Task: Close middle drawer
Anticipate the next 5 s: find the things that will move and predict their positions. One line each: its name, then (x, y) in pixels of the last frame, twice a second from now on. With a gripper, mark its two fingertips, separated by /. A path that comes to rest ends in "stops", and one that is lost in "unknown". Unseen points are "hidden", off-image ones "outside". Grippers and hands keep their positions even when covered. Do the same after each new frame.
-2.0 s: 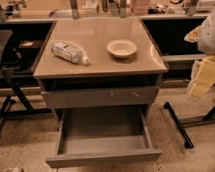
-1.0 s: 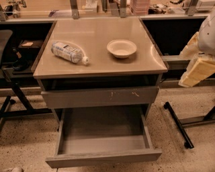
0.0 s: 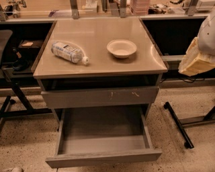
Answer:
robot gripper: (179, 68)/(179, 71) (180, 94)/(180, 97) (177, 127)/(177, 131) (175, 135)/(176, 139) (171, 144)/(172, 147) (164, 160)/(165, 163) (160, 169)/(161, 171) (151, 168)/(152, 171) (143, 166)/(143, 169) (136, 164)/(136, 166) (134, 161)/(134, 164)

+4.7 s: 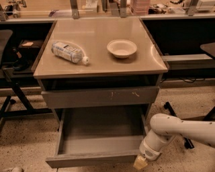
gray wooden drawer: (103, 136) (103, 136) (103, 135) (103, 135) (103, 133) (103, 130) (103, 127) stops
robot gripper: (135, 163)/(135, 166) (133, 160)/(133, 163) (132, 159)/(133, 161) (132, 158)/(133, 161) (133, 155)/(132, 164) (134, 149)/(132, 168) (136, 144)/(131, 171) (135, 147)/(131, 169) (132, 159)/(132, 162) (131, 154)/(131, 156) (130, 147)/(130, 150)

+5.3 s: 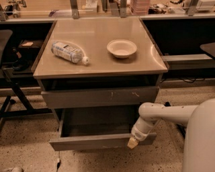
gray wooden drawer: (102, 125) (102, 124) (102, 122) (102, 120) (102, 117) stops
robot gripper: (129, 143)/(129, 146) (129, 141)/(129, 144) (129, 138)/(128, 146) (130, 133)/(126, 150) (131, 129)/(125, 154) (130, 133)/(126, 152) (129, 136)/(127, 149) (128, 138)/(127, 143) (124, 135)/(125, 138) (123, 132)/(123, 135) (122, 131)/(123, 134)

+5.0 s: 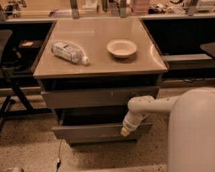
gray wooden drawer: (102, 117) (102, 117) (102, 115) (101, 113) stops
robot gripper: (122, 131)/(123, 134) (122, 131)/(123, 134) (124, 127)/(120, 140) (125, 123)/(118, 145) (124, 125)/(119, 142) (123, 128)/(121, 138) (123, 130)/(123, 132) (123, 126)/(123, 128) (123, 124)/(124, 127) (124, 123)/(123, 128) (125, 121)/(121, 132)

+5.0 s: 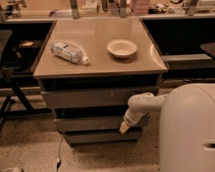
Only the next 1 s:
robot gripper: (125, 121)/(121, 132) (127, 119)/(120, 134) (129, 117)/(118, 136)

